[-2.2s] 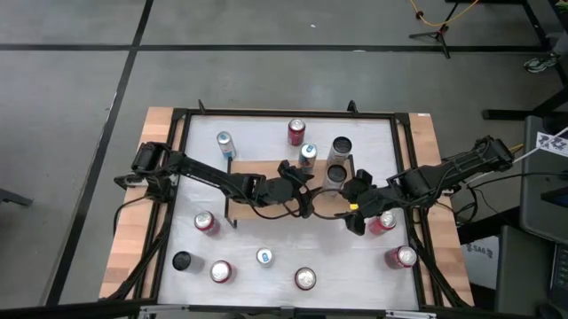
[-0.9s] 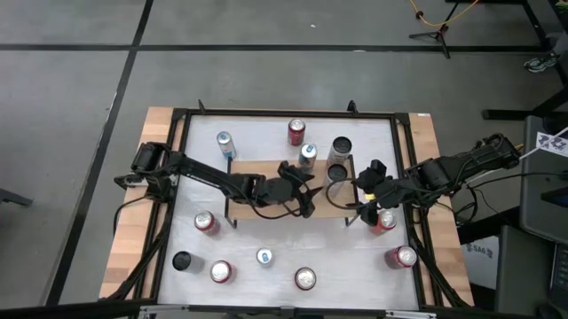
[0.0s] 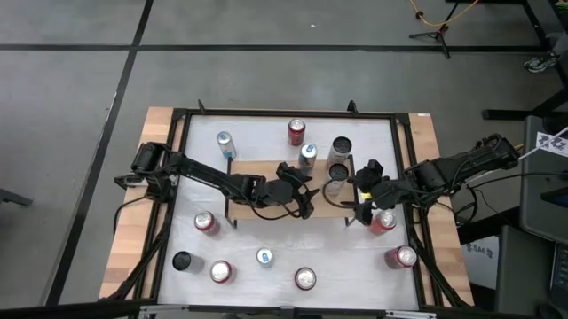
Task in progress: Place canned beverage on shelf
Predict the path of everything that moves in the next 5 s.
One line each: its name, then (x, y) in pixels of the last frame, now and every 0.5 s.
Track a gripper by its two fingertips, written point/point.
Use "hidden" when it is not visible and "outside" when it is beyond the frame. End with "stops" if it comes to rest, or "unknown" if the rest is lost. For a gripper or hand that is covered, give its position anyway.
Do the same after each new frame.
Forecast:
robot's left gripper: (313, 179)/(320, 189) (313, 179)/(320, 189) (313, 179)/(320, 189) (312, 178)/(319, 188) (310, 173)/(318, 183) (308, 169)/(317, 177) (308, 170)/(317, 177) (310, 172)/(319, 179) (312, 177)/(321, 185) (323, 177)/(331, 187) (315, 176)/(324, 185)
robot's right gripper: (340, 203)/(347, 183) (337, 213)/(343, 194) (328, 214)/(334, 196) (319, 203)/(328, 186) (327, 212)/(334, 195) (340, 205)/(347, 187) (342, 203)/(349, 185) stops

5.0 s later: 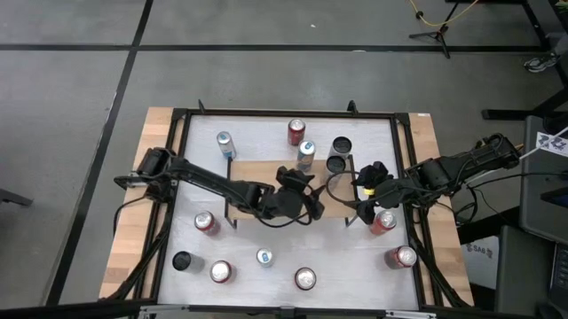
robot's left gripper: (315, 176)/(324, 185) (312, 178)/(322, 186) (311, 169)/(322, 176) (317, 175)/(327, 182) (312, 178)/(320, 188) (276, 154)/(283, 166) (261, 152)/(266, 165) (257, 149)/(265, 173) (249, 154)/(258, 179) (229, 145)/(245, 163) (212, 117)/(227, 136)

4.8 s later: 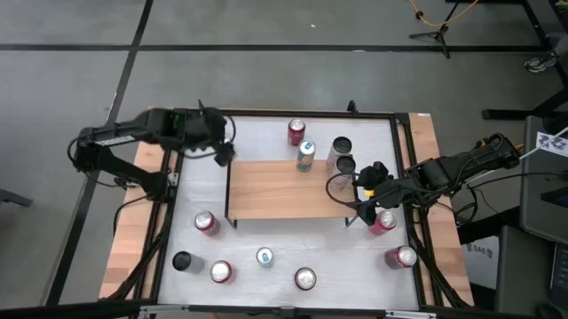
robot's left gripper: (216, 128)/(233, 145) (208, 106)/(220, 126) (213, 104)/(220, 124) (215, 118)/(218, 138) (218, 120)/(219, 140) (223, 123)/(222, 144) (229, 130)/(226, 150) (225, 137)/(221, 157) (227, 132)/(225, 152) (227, 135)/(226, 149) (226, 136)/(226, 148)

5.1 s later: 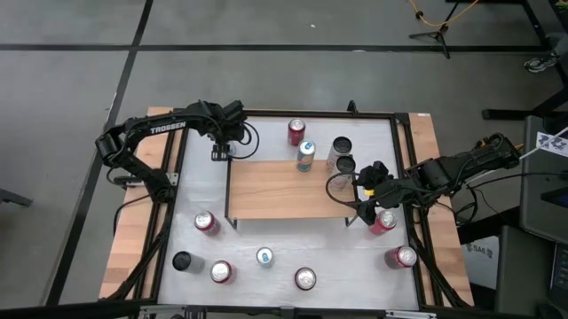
slim silver and blue can: (226, 145) (230, 135) (233, 124) (241, 129) (251, 177) (252, 189) (252, 187) (251, 185) stops
robot's left gripper: (226, 136)/(226, 148) (225, 126)/(226, 138) (221, 107)/(224, 120) (231, 121)/(236, 134) (240, 166)/(247, 177) (241, 178)/(249, 188) (241, 175)/(250, 186) stops

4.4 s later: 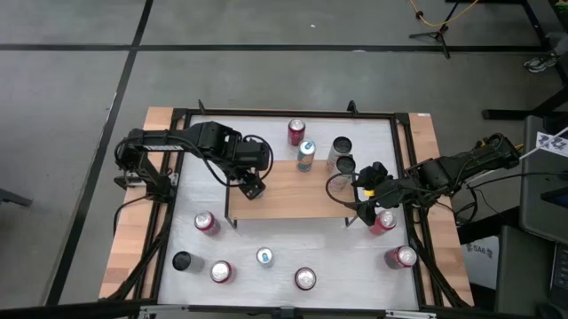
robot's left gripper: (242, 173)/(253, 185) (241, 172)/(253, 185) (238, 169)/(250, 183) (238, 162)/(248, 177) (226, 154)/(233, 172) stops
robot's right gripper: (344, 205)/(351, 186) (344, 205)/(351, 186) (344, 205)/(351, 186) (344, 205)/(351, 186) (344, 205)/(351, 186) (339, 209)/(345, 191) (343, 195)/(343, 173) (322, 166)/(327, 137) (300, 156)/(305, 132) (286, 159)/(294, 135) (294, 149)/(305, 128)

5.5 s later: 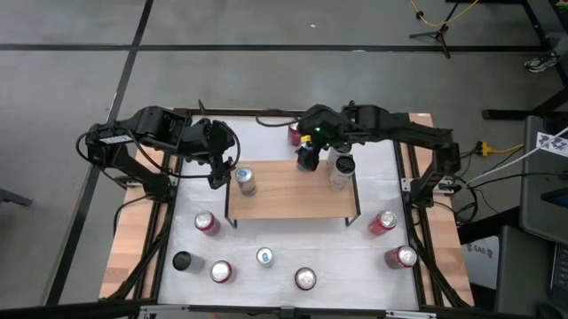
robot's right gripper: (296, 152)/(306, 133) (296, 153)/(306, 134) (300, 155)/(309, 135) (300, 159)/(308, 140) (301, 159)/(305, 146) (310, 161)/(312, 147) (314, 161)/(314, 146) (314, 165)/(312, 150) stops

